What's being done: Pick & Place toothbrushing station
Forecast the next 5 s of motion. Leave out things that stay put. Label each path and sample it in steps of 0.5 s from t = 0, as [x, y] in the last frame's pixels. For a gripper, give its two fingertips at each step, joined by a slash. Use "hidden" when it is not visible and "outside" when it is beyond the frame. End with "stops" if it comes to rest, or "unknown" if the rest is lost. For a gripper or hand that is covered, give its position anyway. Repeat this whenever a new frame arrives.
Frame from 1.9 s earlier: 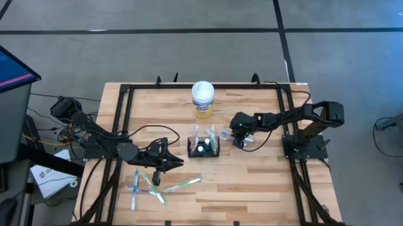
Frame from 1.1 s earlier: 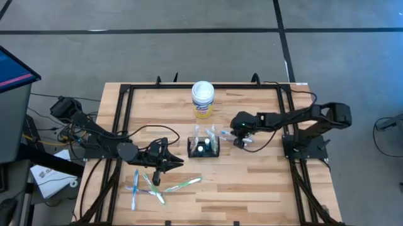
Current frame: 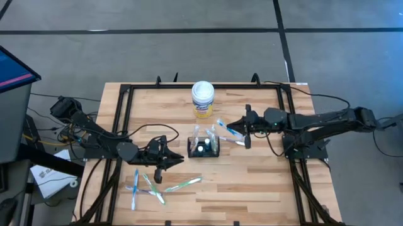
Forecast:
blue wrapped toothbrush: [230, 130] [229, 138] [223, 141] [215, 143] [208, 145] [206, 145] [202, 143] [192, 140] [187, 139] [187, 136] [186, 134]
robot's left gripper: [184, 157]/[184, 160] [193, 149]/[193, 151] [206, 145]/[206, 148] [208, 141]/[208, 147] [209, 139]/[209, 145] [209, 142]/[210, 143] [206, 140]/[206, 140] [196, 140]/[196, 140] [190, 136]/[191, 137] [190, 130]/[191, 130] [188, 130]/[188, 130]
robot's right gripper: [227, 126]/[227, 126] [227, 133]/[227, 133] [222, 137]/[222, 137] [217, 139]/[217, 139] [205, 142]/[205, 142] [204, 142]/[204, 142] [205, 143]/[205, 143] [206, 142]/[206, 142] [208, 147]/[208, 147] [210, 153]/[210, 153] [210, 154]/[210, 154]

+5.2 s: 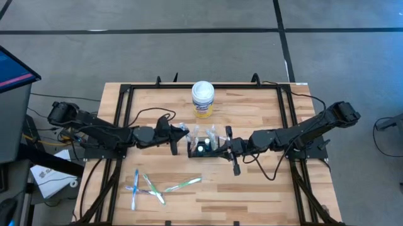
robot's left gripper: [189, 130]/[189, 130] [193, 134]/[193, 134] [193, 135]/[193, 136] [192, 136]/[193, 137] [192, 134]/[194, 138] [186, 135]/[188, 140] [175, 155]/[176, 160] [168, 172]/[169, 176] [159, 186]/[160, 188] [152, 183]/[154, 184] [140, 177]/[142, 179]

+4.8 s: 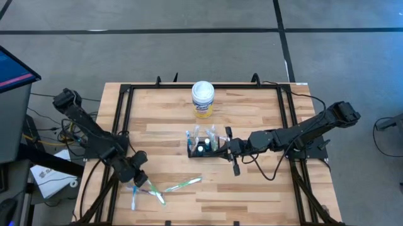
green wrapped toothbrush: [154, 189] [154, 189] [154, 189] [154, 189] [155, 189] [155, 189] [156, 190] [157, 190] [158, 191] [159, 191] [164, 185]
robot's left gripper: [145, 178]/[146, 180] [141, 174]/[142, 177] [140, 172]/[142, 179] [143, 170]/[143, 177] [143, 170]/[143, 176] [145, 170]/[145, 175] [147, 169]/[147, 174] [150, 172]/[150, 174] [151, 173]/[151, 173] [155, 173]/[155, 173] [164, 169]/[164, 169]

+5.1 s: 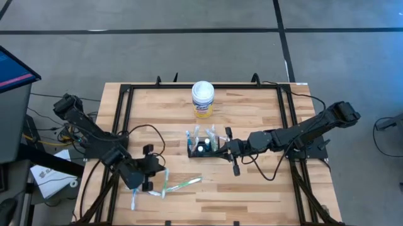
green wrapped toothbrush: [165, 183] [174, 167] [182, 151] [185, 146] [188, 141] [190, 141] [190, 143] stops
robot's left gripper: [165, 169]/[165, 169] [172, 154]/[172, 154] [177, 139]/[177, 139] [181, 130]/[181, 130] [186, 126]/[186, 126] [185, 130]/[185, 130] [185, 135]/[185, 135] [187, 140]/[187, 140] [187, 140]/[187, 141] [184, 143]/[185, 146] [175, 160]/[176, 163]

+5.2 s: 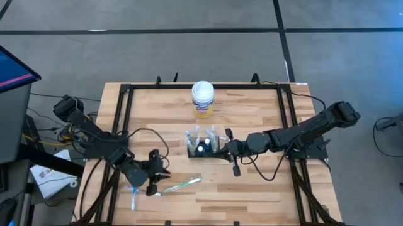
purple wrapped toothbrush: [144, 191] [144, 191] [144, 191] [144, 191] [144, 191] [144, 190] [147, 189] [151, 188] [155, 187] [162, 185] [168, 182]
blue wrapped toothbrush: [135, 190] hidden hidden hidden hidden hidden hidden hidden hidden hidden [157, 179]
robot's left gripper: [171, 173]/[171, 176] [158, 193]/[158, 196] [153, 198]/[153, 201] [152, 194]/[152, 198] [146, 191]/[147, 195] [145, 190]/[145, 193] [143, 190]/[143, 194] [143, 190]/[143, 191] [153, 189]/[153, 190] [159, 188]/[159, 188] [174, 183]/[174, 183]

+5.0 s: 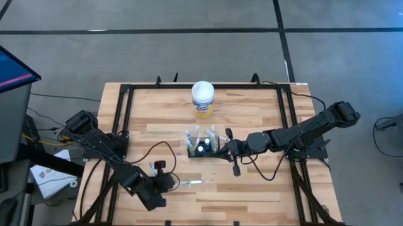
purple wrapped toothbrush: [168, 182] [180, 176] [192, 174] [200, 166] [207, 163] [203, 165] [203, 167] stops
robot's left gripper: [174, 183]/[174, 183] [185, 175]/[185, 176] [192, 173]/[192, 173] [200, 165]/[200, 165] [205, 167]/[205, 167] [205, 165]/[205, 165] [203, 170]/[203, 170] stops
robot's right gripper: [211, 156]/[211, 156] [211, 156]/[211, 156] [211, 158]/[211, 158] [216, 172]/[216, 172] [210, 164]/[210, 164] [211, 164]/[211, 164] [210, 166]/[210, 165] [208, 163]/[207, 160] [207, 162]/[207, 161] [205, 163]/[204, 162] [203, 164]/[203, 163]

